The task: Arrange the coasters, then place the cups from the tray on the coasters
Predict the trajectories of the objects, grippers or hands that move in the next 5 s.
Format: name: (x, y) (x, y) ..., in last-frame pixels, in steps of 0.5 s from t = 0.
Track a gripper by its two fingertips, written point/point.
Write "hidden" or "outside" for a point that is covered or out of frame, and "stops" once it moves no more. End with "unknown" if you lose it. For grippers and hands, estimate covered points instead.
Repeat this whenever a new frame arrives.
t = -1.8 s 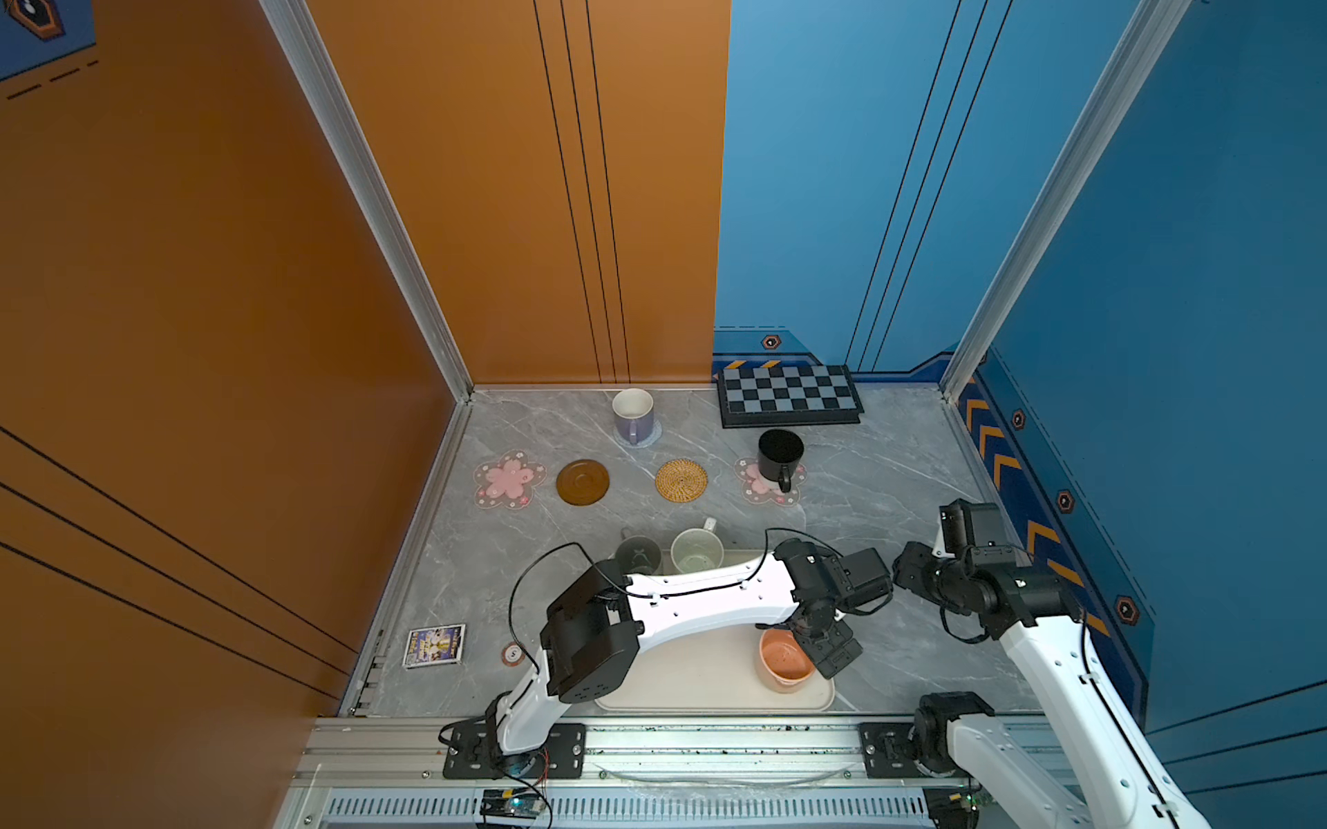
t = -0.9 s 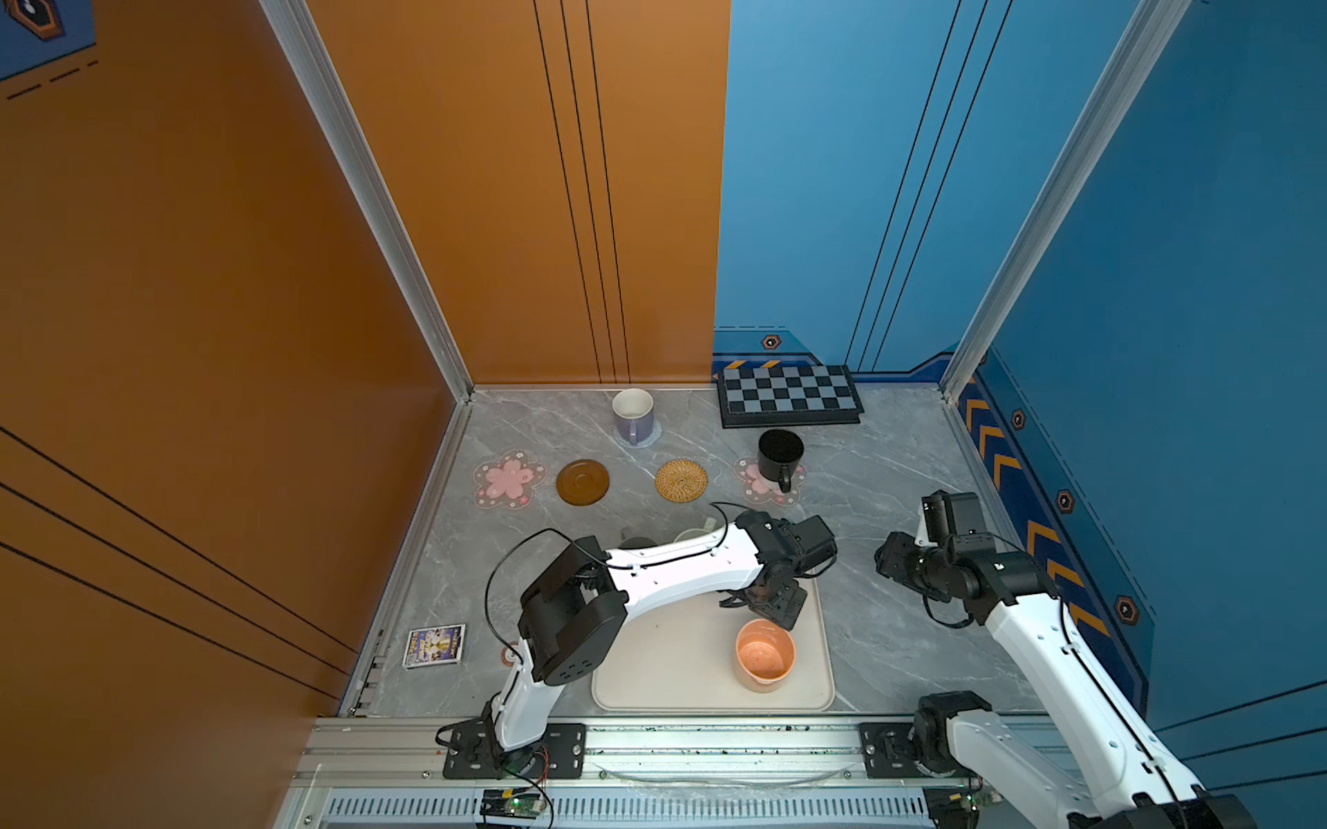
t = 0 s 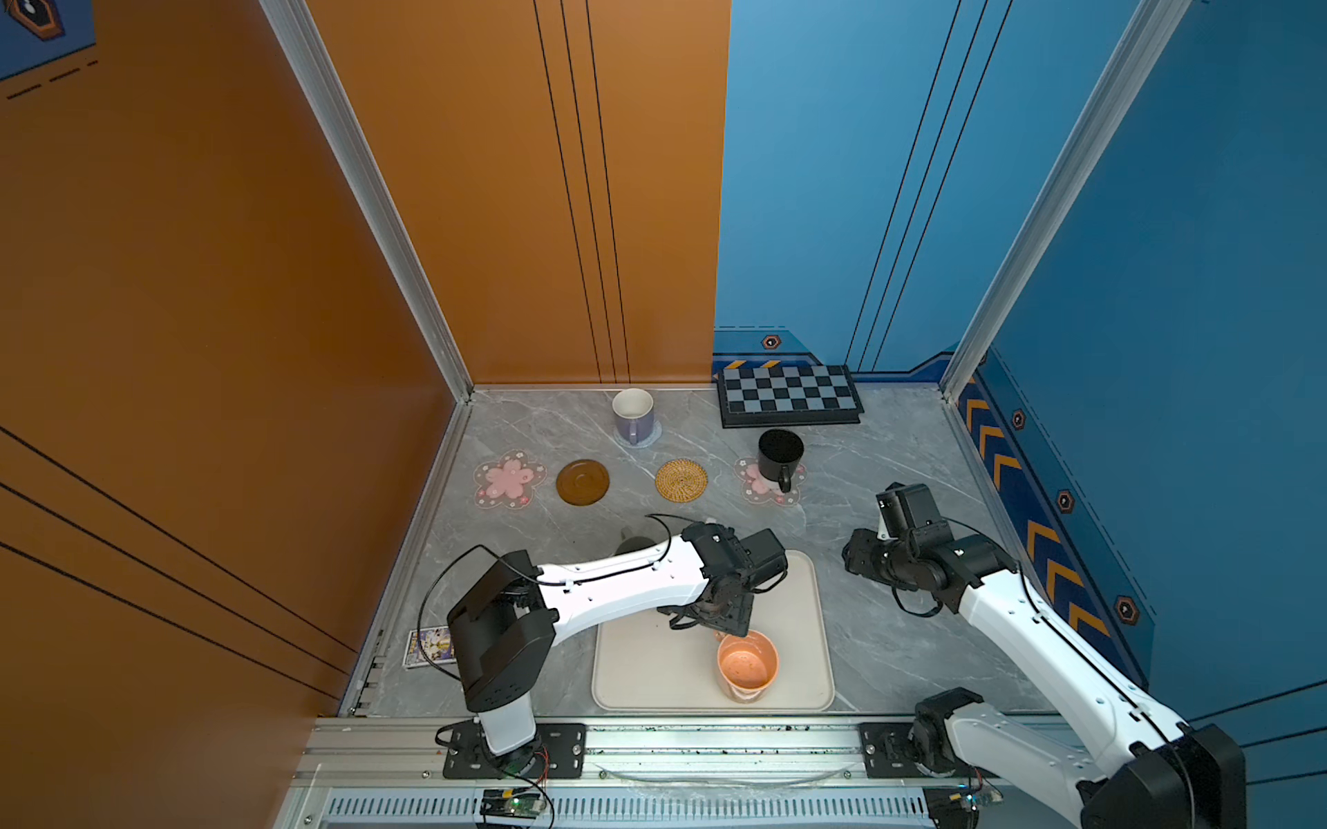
orange mug: (746, 663) (724, 661) (724, 669) (726, 667) (728, 665) (730, 659) (730, 659) (732, 652) (708, 600) (678, 537) (640, 498)
robot's left gripper: (678, 604)/(730, 620) (638, 631)/(691, 645) (630, 650)/(686, 672) (651, 670)/(692, 719) (674, 671)/(697, 697) (681, 662)/(693, 677) (687, 670)/(697, 686) (694, 671)/(700, 680) (697, 641)/(704, 649) (655, 561)/(664, 566) (617, 536)/(627, 539)
robot's right gripper: (844, 553)/(871, 562) (826, 547)/(852, 555) (820, 547)/(847, 554) (819, 546)/(846, 553) (819, 546)/(846, 553) (818, 548)/(845, 555) (819, 546)/(845, 553) (819, 546)/(846, 553) (824, 542)/(850, 549) (826, 530)/(851, 538) (826, 525)/(850, 533)

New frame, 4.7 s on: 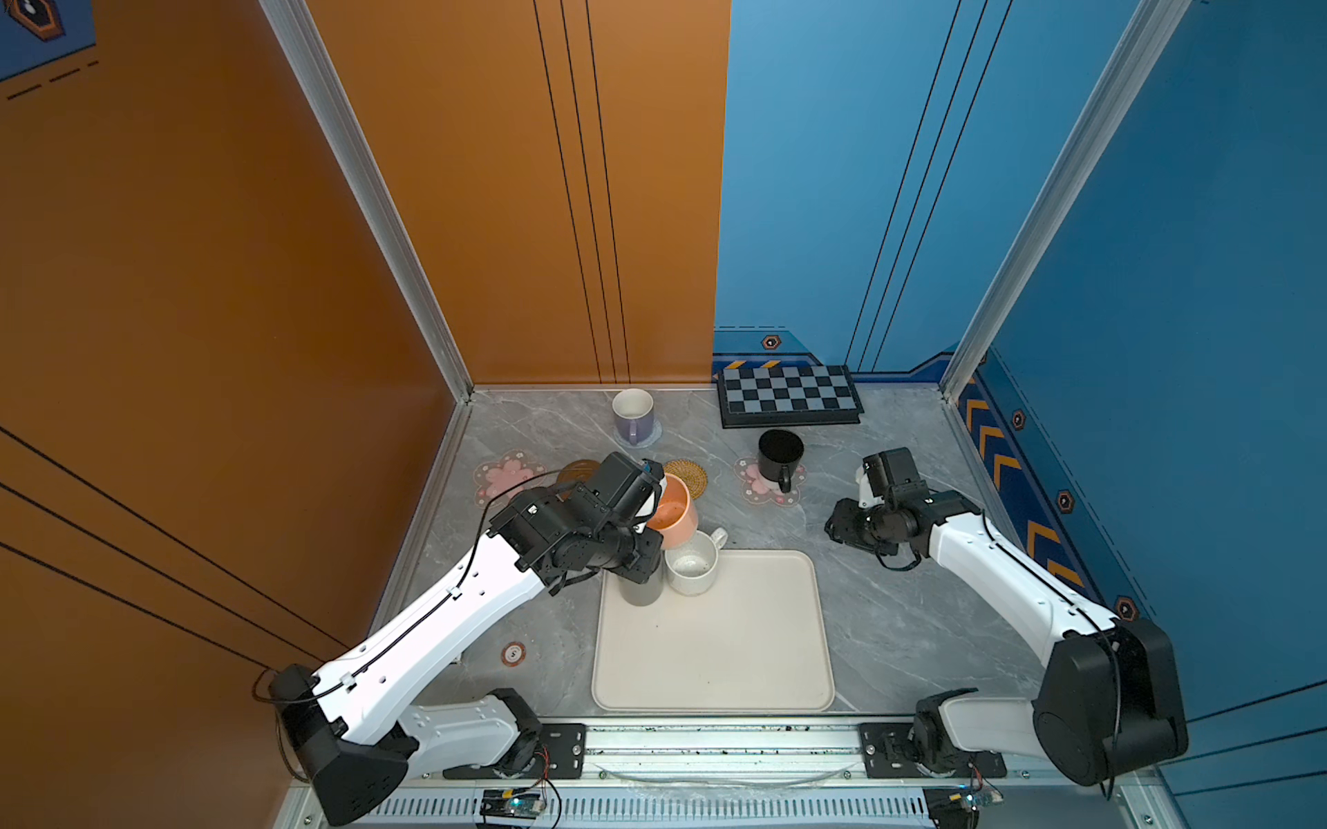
orange mug: (666, 512) (611, 486) (537, 456) (521, 445) (504, 433) (499, 452) (495, 450) (494, 447) (496, 454) (498, 461) (498, 465)
robot's left gripper: (642, 549)/(652, 553) (584, 523)/(594, 524) (533, 499)/(543, 498) (500, 481)/(510, 481) (498, 469)/(507, 468) (498, 489)/(506, 488) (498, 487)/(506, 486) (491, 476)/(500, 474) (496, 481)/(505, 480) (499, 494)/(507, 493) (494, 500)/(506, 496)
robot's right gripper: (826, 527)/(850, 535) (825, 520)/(848, 528) (819, 507)/(841, 515) (818, 484)/(840, 492) (811, 482)/(833, 488) (789, 477)/(811, 482) (787, 476)/(808, 481) stops

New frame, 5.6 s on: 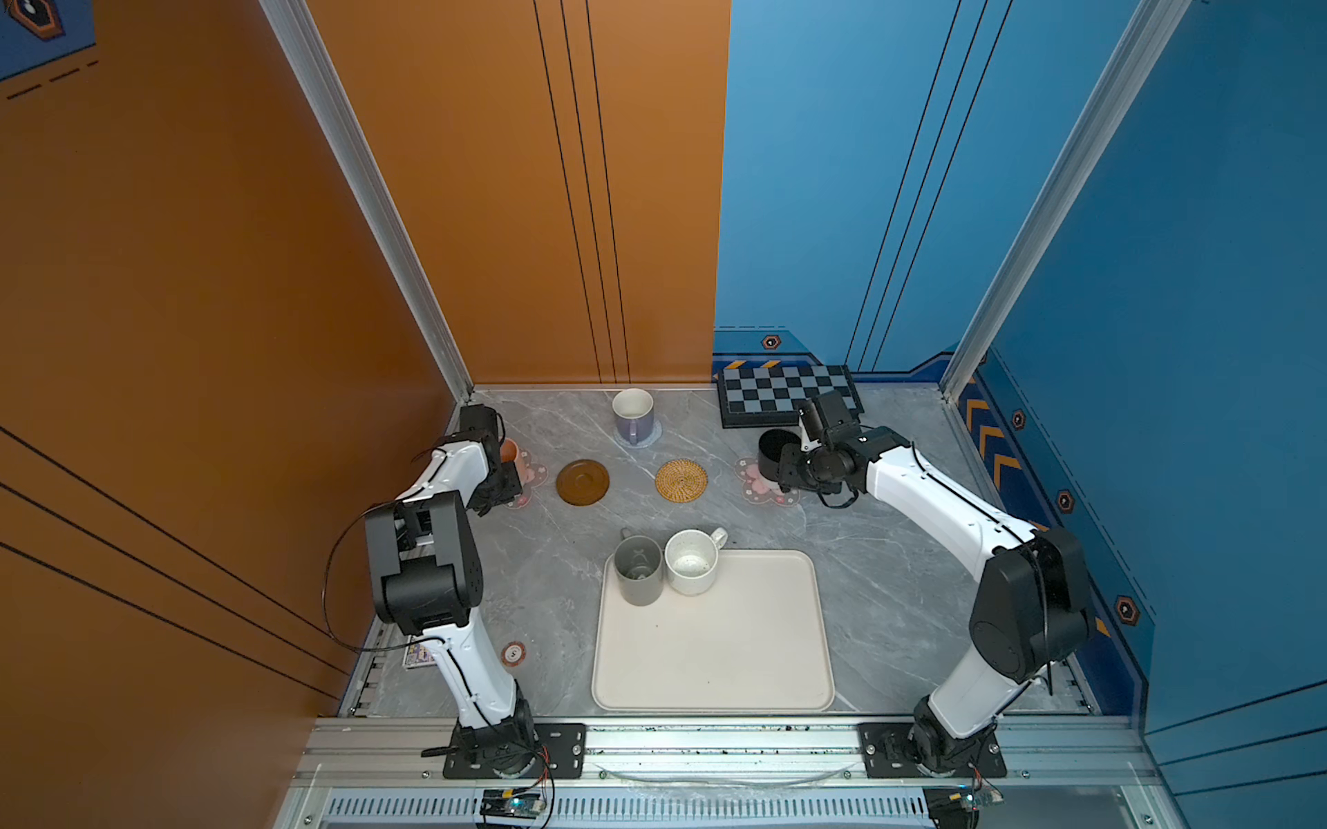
gray mug: (639, 568) (639, 568) (639, 568) (637, 570) (627, 584) (624, 597) (624, 603) (624, 603) (625, 604) (635, 617) (645, 630)
robot's left gripper: (490, 502)/(501, 499) (487, 481)/(505, 477) (597, 506)/(612, 506) (640, 523)/(653, 523) (623, 542)/(637, 542) (615, 558)/(628, 558) (600, 541)/(612, 539) (570, 580)/(582, 577) (580, 569)/(600, 562) (616, 581)/(633, 576) (664, 593)/(680, 595)
robot's right gripper: (777, 472)/(799, 477) (743, 488)/(766, 486) (724, 504)/(747, 499) (746, 512)/(769, 507) (749, 515)/(772, 509) (745, 517)/(769, 512) (737, 527)/(761, 520) (723, 535)/(747, 526) (721, 538)/(745, 529) (721, 538)/(745, 529) (732, 549)/(755, 540)

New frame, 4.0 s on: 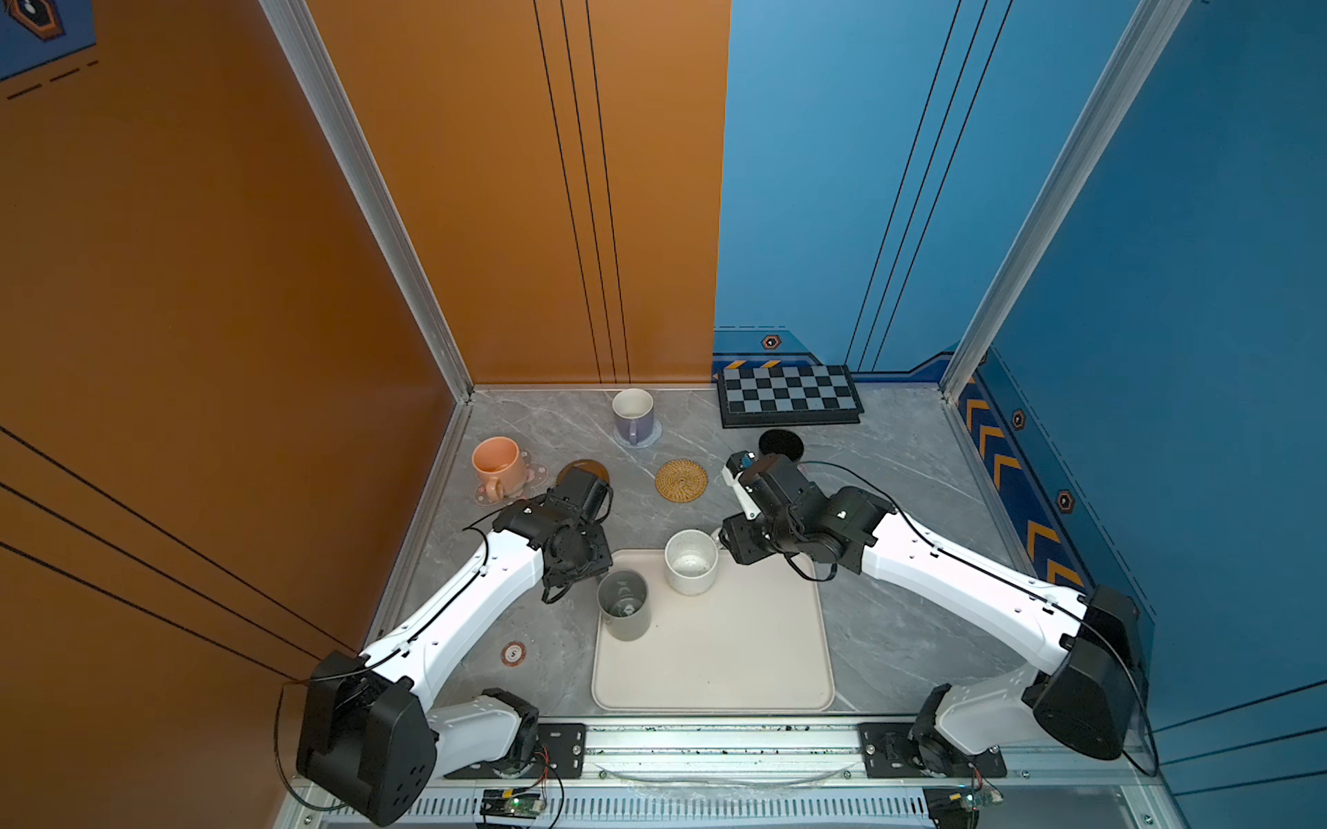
gray mug: (624, 603) (634, 616) (644, 630) (651, 638) (651, 638) (652, 640) stops
robot's left gripper: (578, 570)/(598, 562) (614, 579)/(631, 574) (660, 595)/(676, 596) (618, 548)/(636, 546) (573, 552)/(591, 548) (565, 566)/(584, 561) (562, 570)/(581, 565) (560, 576)/(579, 571) stops
robot's right gripper: (721, 538)/(745, 529) (721, 538)/(745, 529) (731, 548)/(755, 539) (721, 565)/(742, 549) (680, 568)/(694, 543) (664, 584)/(675, 556) (663, 594)/(673, 565) (699, 618)/(708, 588) (713, 638)/(721, 606) (700, 654)/(701, 624) (688, 646)/(687, 616)

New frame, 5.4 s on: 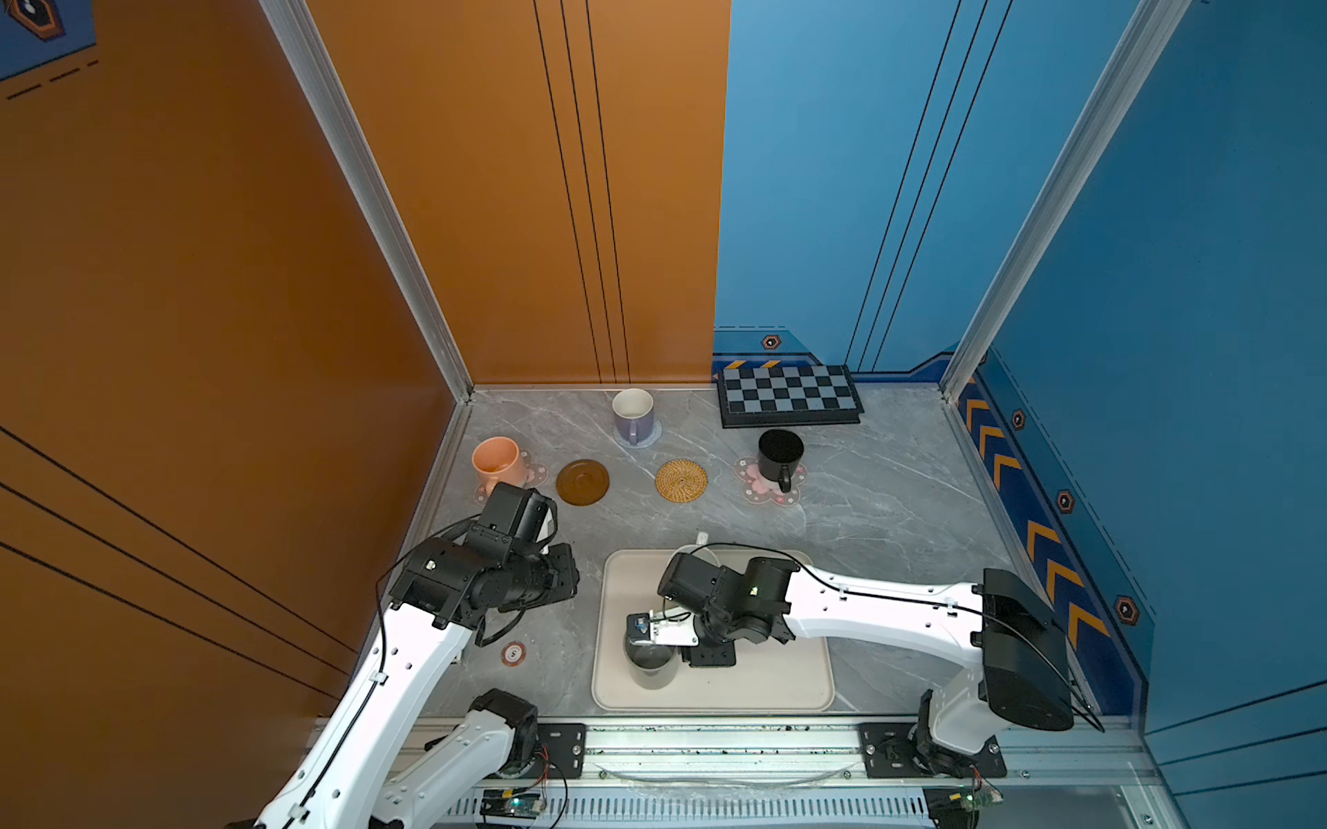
gray mug: (653, 653) (653, 657) (659, 642) (681, 571) (696, 476) (688, 439) (687, 445) (685, 451) (684, 456) stops
robot's left gripper: (559, 582)/(578, 577) (557, 582)/(576, 577) (555, 583)/(574, 577) (556, 566)/(575, 561) (561, 529)/(578, 524) (547, 499)/(564, 492) stops
robot's right gripper: (686, 655)/(684, 630) (682, 661)/(682, 649) (687, 654)/(687, 646) (713, 587)/(716, 580) (708, 485)/(713, 481) (697, 458)/(703, 455) (695, 467)/(701, 465) (692, 471)/(698, 470) (690, 472)/(696, 471) (689, 475)/(695, 474) (676, 476)/(693, 473)

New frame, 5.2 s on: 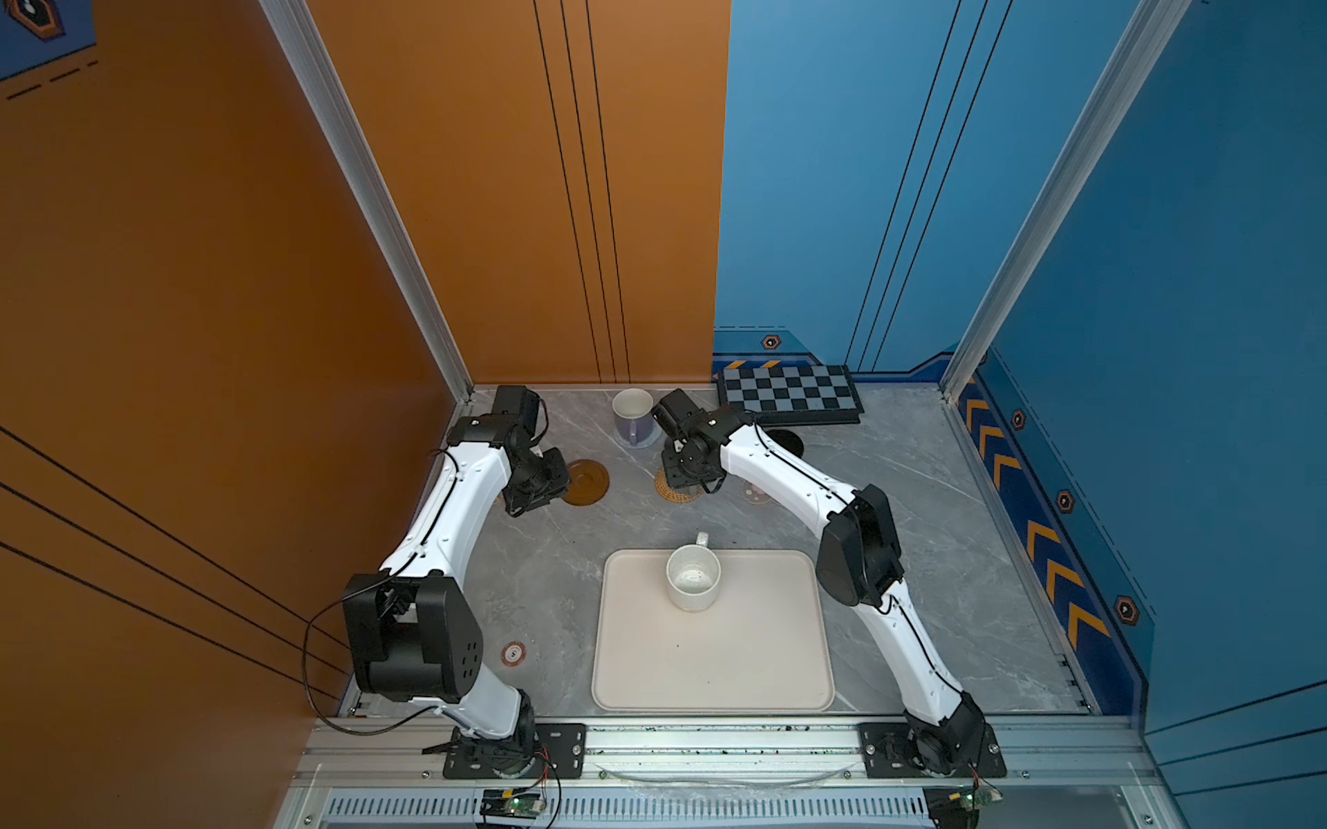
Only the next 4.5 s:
white mug: (695, 576) (695, 576) (695, 576) (695, 576) (695, 576) (693, 577) (684, 582) (672, 587) stops
robot's left gripper: (549, 499)/(563, 492) (552, 502)/(567, 494) (606, 510)/(623, 507) (676, 522)/(694, 527) (691, 517)/(708, 522) (693, 527)/(710, 532) (662, 544)/(678, 547) (634, 556)/(652, 557) (618, 573)/(637, 573) (585, 546)/(606, 542)
robot's right gripper: (677, 477)/(692, 474) (675, 483)/(692, 480) (709, 455)/(731, 452) (829, 498)/(861, 498) (879, 531)/(914, 536) (874, 536)/(908, 542) (863, 534)/(897, 539) (852, 528)/(884, 533) (830, 532)/(861, 534) (725, 508)/(750, 502)

